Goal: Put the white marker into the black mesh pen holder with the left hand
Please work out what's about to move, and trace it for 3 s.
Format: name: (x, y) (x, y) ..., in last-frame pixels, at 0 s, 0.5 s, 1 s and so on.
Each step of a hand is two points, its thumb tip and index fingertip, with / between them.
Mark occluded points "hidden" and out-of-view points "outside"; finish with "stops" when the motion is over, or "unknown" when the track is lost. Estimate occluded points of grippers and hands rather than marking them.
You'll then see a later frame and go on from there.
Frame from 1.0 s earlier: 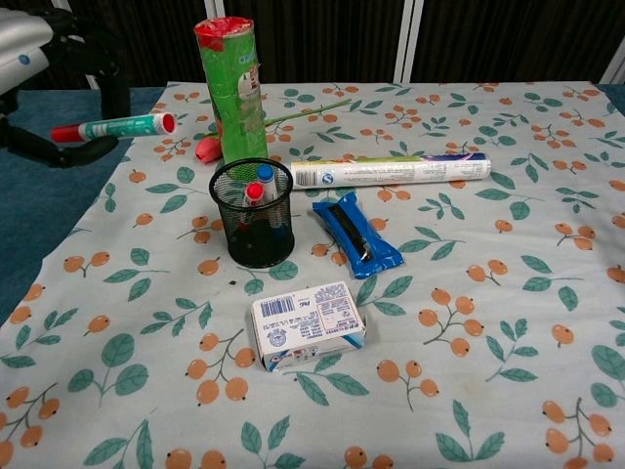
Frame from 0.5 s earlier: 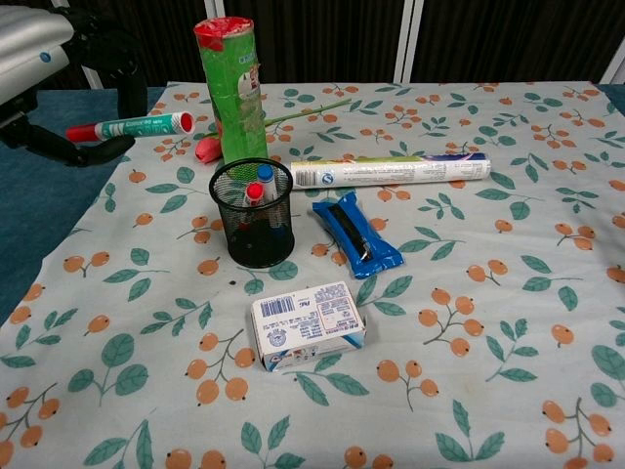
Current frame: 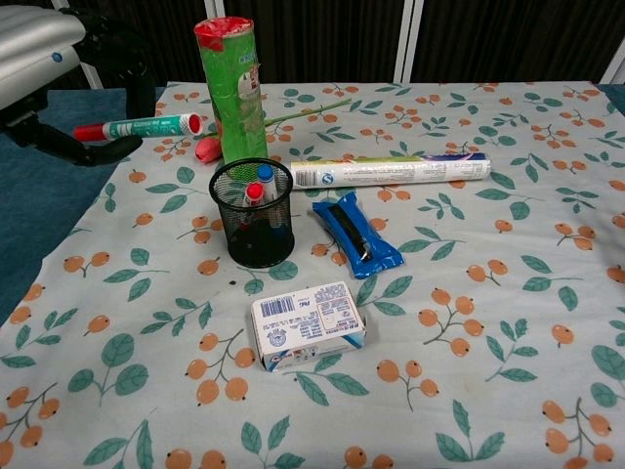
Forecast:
white and green marker with red cap: (139, 127) (193, 120) (270, 101) (288, 114) (277, 155) (272, 204) (272, 204)
left robot hand: (138, 141)/(142, 117) (188, 135)/(191, 112) (267, 110)/(265, 97) (288, 120)/(287, 106) (283, 152)/(286, 136) (251, 174)/(276, 129) (230, 139)/(256, 74)

